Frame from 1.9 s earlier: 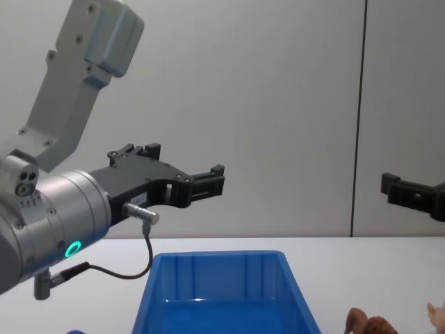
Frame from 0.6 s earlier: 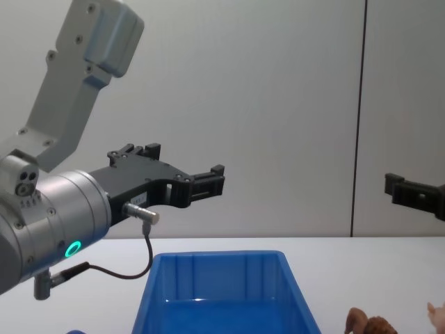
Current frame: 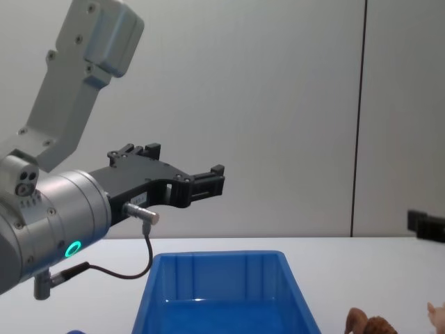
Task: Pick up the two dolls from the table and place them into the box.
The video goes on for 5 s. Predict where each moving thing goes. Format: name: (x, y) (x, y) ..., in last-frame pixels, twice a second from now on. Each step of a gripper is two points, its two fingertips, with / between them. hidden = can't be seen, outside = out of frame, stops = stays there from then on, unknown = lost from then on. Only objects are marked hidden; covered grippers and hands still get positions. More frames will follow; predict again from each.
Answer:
pink toy pig: (444, 326) (444, 326) (444, 326) (444, 326) (444, 326) (444, 326) (443, 321) (429, 265) (349, 244) (269, 222) (241, 333)
right gripper: (413, 221)/(444, 206) (438, 273)/(444, 257) outside outside outside outside outside (424, 279)/(444, 270) (343, 256)/(364, 248) (263, 232)/(284, 226) (208, 247)/(254, 235)

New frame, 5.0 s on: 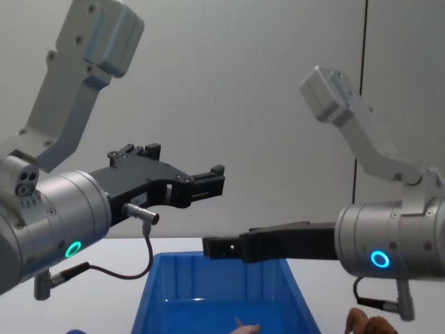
brown toy lion: (370, 330) (370, 330) (370, 330) (370, 330) (370, 330) (370, 330) (370, 330) (369, 330) (365, 306) (336, 244) (296, 257)
right gripper: (208, 247)/(254, 235) (238, 248)/(293, 231) (288, 265)/(348, 248) (334, 289)/(396, 271) (360, 323)/(422, 305) (361, 333)/(422, 320) (349, 333)/(408, 324) (348, 333)/(390, 328) (351, 309)/(383, 300) (323, 246)/(356, 236) (296, 237)/(336, 224)

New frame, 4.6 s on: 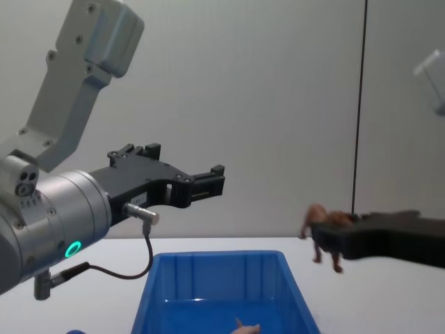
brown toy lion: (329, 230) (288, 264) (247, 297) (222, 317) stops
left gripper: (154, 150)/(219, 173) (154, 150)/(219, 173) (154, 150)/(219, 173) (154, 150)/(219, 173) (146, 153)/(211, 176) (112, 168)/(177, 192) (67, 203)/(133, 229) (41, 248)/(105, 275) (37, 285)/(99, 311) (39, 306)/(98, 327) (44, 318)/(100, 330)
right gripper: (316, 232)/(350, 222) (291, 238)/(333, 225) (265, 244)/(316, 227) (273, 252)/(328, 232) (309, 262)/(364, 240) (322, 265)/(378, 243) (326, 266)/(382, 244) stops

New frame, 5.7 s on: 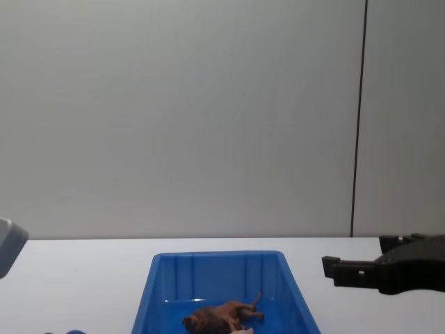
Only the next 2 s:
blue toy figure: (76, 333) (79, 333) (91, 300) (130, 245) hidden
left gripper: (51, 333)/(102, 333) (61, 333)/(97, 333) (77, 298)/(107, 304) (115, 241)/(146, 253) (155, 208)/(201, 229)

